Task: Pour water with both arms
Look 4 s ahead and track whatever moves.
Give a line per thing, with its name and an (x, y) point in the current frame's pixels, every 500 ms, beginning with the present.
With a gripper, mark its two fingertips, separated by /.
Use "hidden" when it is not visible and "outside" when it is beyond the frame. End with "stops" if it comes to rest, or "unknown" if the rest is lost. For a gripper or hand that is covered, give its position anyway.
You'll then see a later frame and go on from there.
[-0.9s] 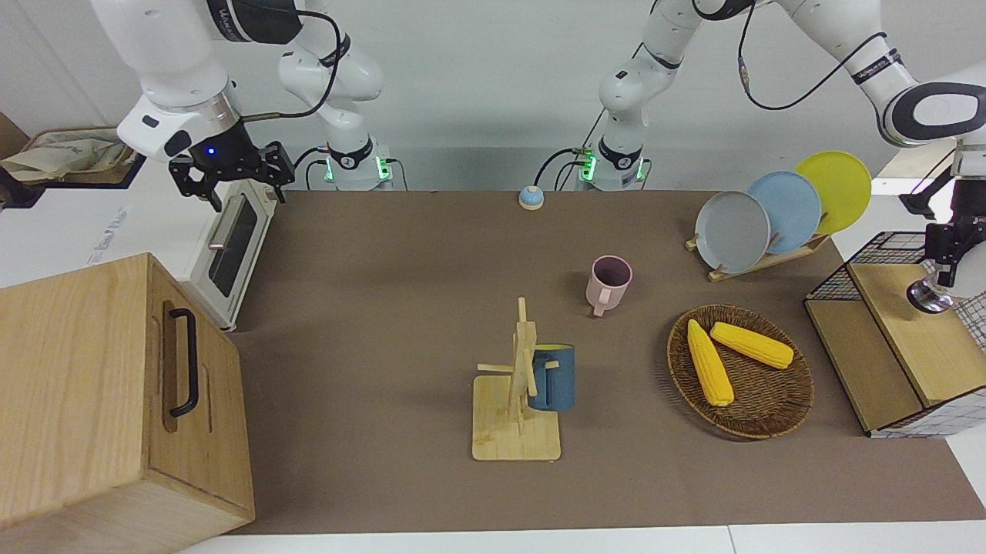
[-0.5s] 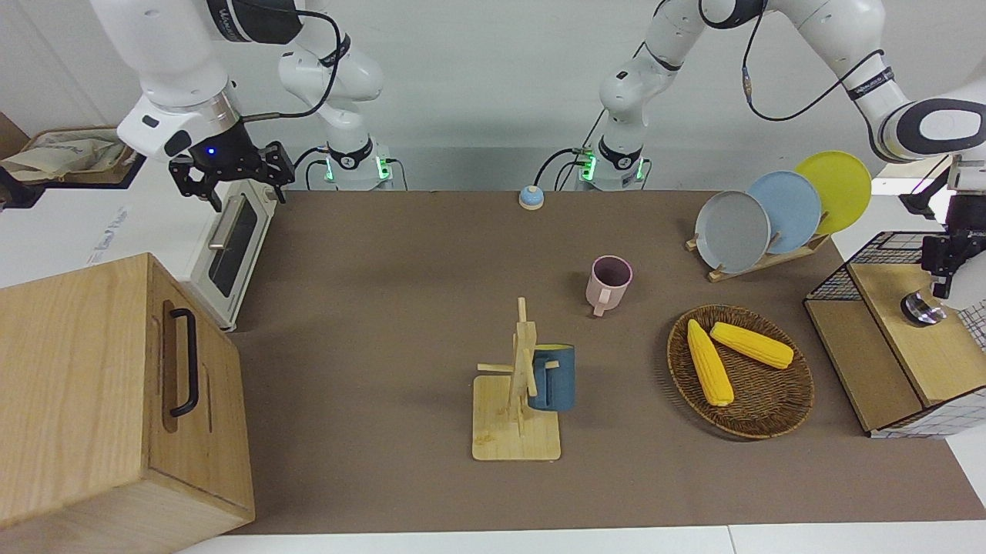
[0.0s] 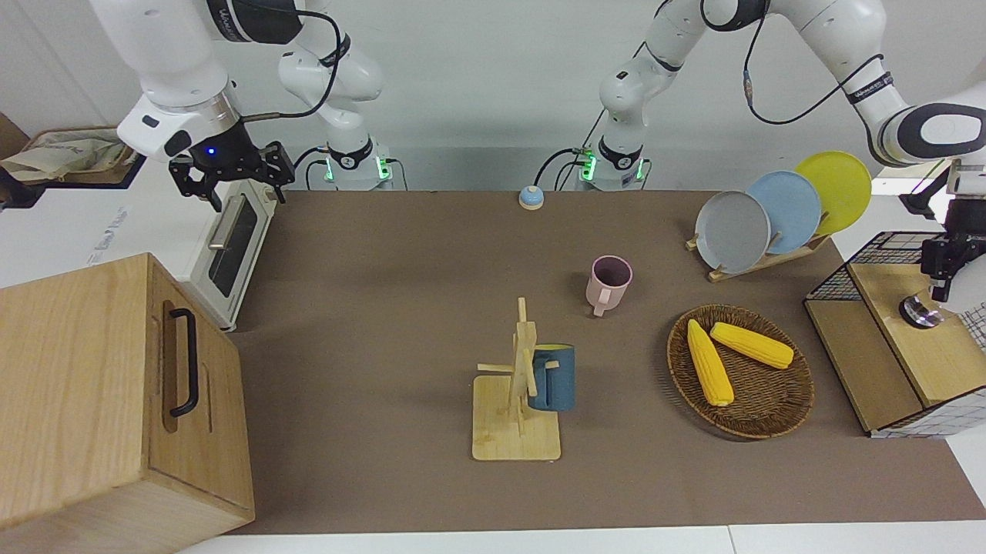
right gripper: (940, 302)/(978, 292) (934, 299)/(981, 291) (931, 289)/(979, 282) (928, 279)/(975, 272) (920, 262)/(966, 255) (913, 230)/(959, 227) (882, 206)/(930, 204) (839, 194)/(892, 193) (760, 198)/(816, 199)

